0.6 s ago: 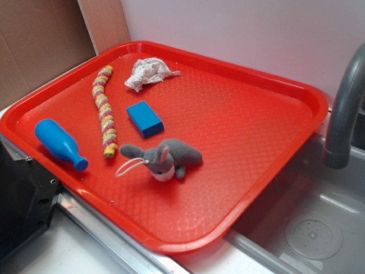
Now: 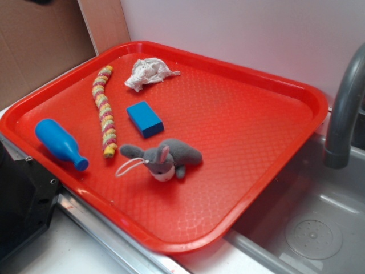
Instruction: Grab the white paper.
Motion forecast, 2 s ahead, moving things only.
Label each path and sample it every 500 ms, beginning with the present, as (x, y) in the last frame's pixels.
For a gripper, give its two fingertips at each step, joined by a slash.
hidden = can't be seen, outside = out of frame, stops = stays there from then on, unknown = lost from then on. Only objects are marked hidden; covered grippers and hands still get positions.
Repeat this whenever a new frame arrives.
crumpled white paper: (149, 73) (148, 73) (148, 73) (125, 58) (102, 42)
robot's right gripper: outside (100, 35)/(128, 45) (129, 68)/(156, 78) (140, 75)/(161, 82) (120, 61)/(130, 65)

